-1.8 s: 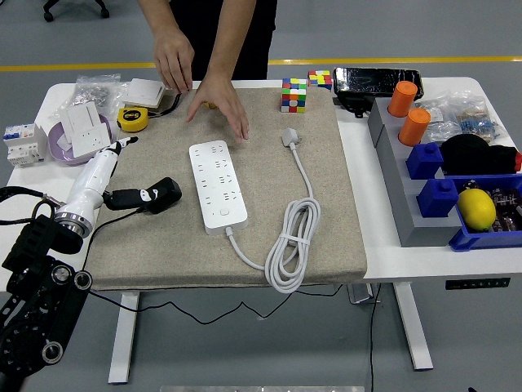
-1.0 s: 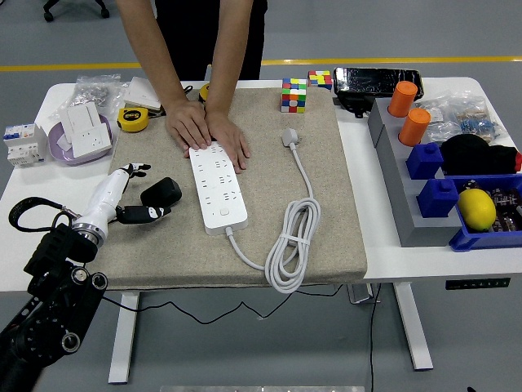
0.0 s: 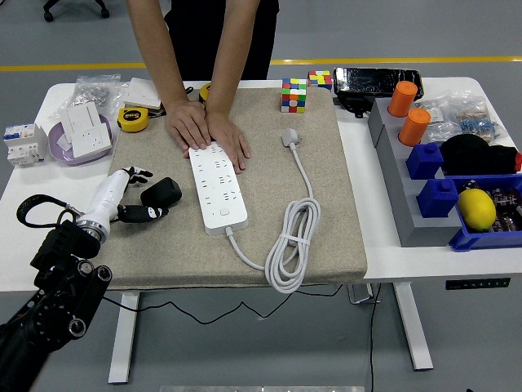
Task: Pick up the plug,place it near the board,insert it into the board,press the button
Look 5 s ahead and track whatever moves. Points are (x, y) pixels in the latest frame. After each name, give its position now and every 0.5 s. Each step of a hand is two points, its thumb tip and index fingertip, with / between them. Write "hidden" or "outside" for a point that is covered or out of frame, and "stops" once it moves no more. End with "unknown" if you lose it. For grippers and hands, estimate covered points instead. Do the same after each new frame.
black power adapter plug: (162, 194) (162, 194) (167, 189) (179, 178) (194, 172) (194, 179) (191, 177) (192, 174) (189, 175) (189, 179) (187, 182)
five-fingered robot hand: (167, 211)/(152, 175) (170, 207)/(156, 181) (175, 202)/(160, 179) (187, 193)/(173, 170) (202, 188)/(188, 163) (201, 194)/(188, 168) (198, 191)/(186, 166) (198, 189)/(187, 162) (194, 191)/(186, 163) (194, 196)/(186, 166) (192, 198)/(184, 168)

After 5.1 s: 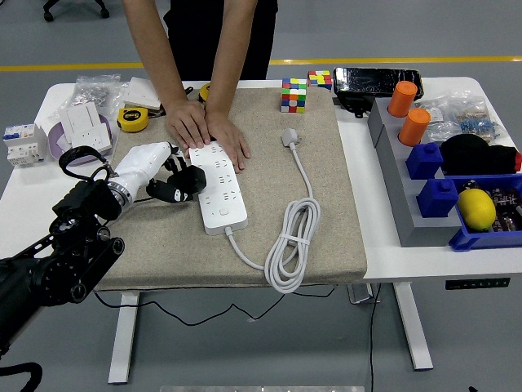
five-fingered robot hand: (192, 198)/(184, 168) (193, 197)/(185, 168) (194, 196)/(193, 155) (200, 193)/(194, 147) (152, 122)/(145, 103) (130, 116)/(120, 103) (161, 150)/(148, 134) (191, 180)/(178, 164) (206, 186)/(193, 170) (221, 186)/(207, 169) (232, 189)/(216, 170)

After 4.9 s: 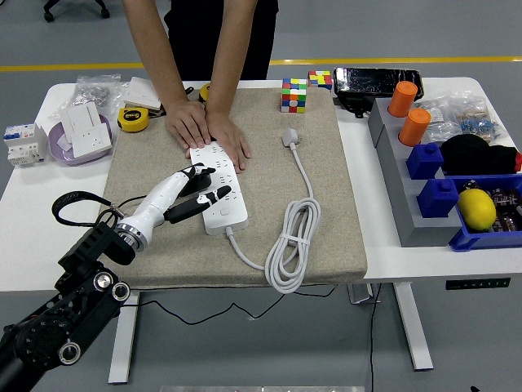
five-fingered robot hand: (230, 189)/(214, 170) (239, 190)/(223, 170) (246, 188)/(227, 159) (240, 208)/(229, 172) (223, 226)/(224, 198) (216, 231)/(224, 209) (214, 232)/(224, 212) (215, 222)/(223, 202) (215, 200)/(222, 183) (210, 155)/(206, 136) (209, 159)/(179, 114)

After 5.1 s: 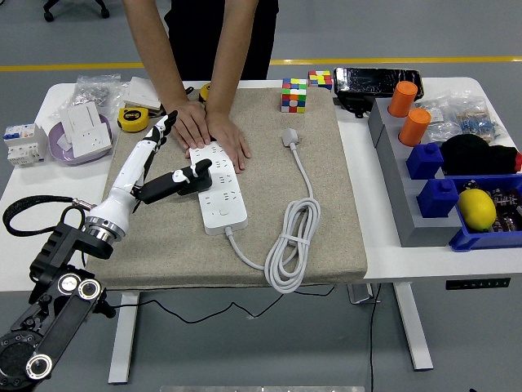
five-fingered robot hand: (210, 162)/(176, 113) (237, 216)/(228, 167) (225, 222)/(235, 202) (217, 224)/(227, 206) (216, 229)/(227, 210) (215, 230)/(226, 212) (216, 168)/(224, 150) (224, 145)/(212, 116) (213, 154)/(190, 118) (221, 194)/(206, 152) (217, 189)/(202, 154)

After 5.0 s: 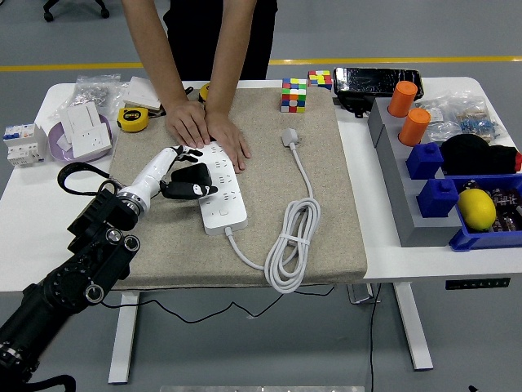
black power adapter plug: (192, 179) (191, 178) (185, 173) (167, 176) (166, 193) stops
five-fingered robot hand: (217, 189)/(202, 154) (205, 186)/(199, 164) (199, 181)/(191, 158) (180, 183)/(172, 161) (180, 194)/(175, 171) (169, 129)/(154, 114) (79, 90)/(117, 87) (0, 136)/(36, 108) (8, 122)/(20, 122) (0, 157)/(10, 109) (0, 117)/(49, 122)
human hand on the left: (203, 122)/(208, 143) (202, 122)/(207, 143) (202, 122)/(208, 143) (202, 122)/(207, 143) (197, 38)/(204, 51) outside outside outside outside outside outside
human hand on the right: (186, 157)/(238, 172) (186, 157)/(237, 172) (186, 157)/(237, 172) (186, 157)/(237, 172) (186, 157)/(237, 172) (190, 82)/(237, 118) outside outside outside outside outside

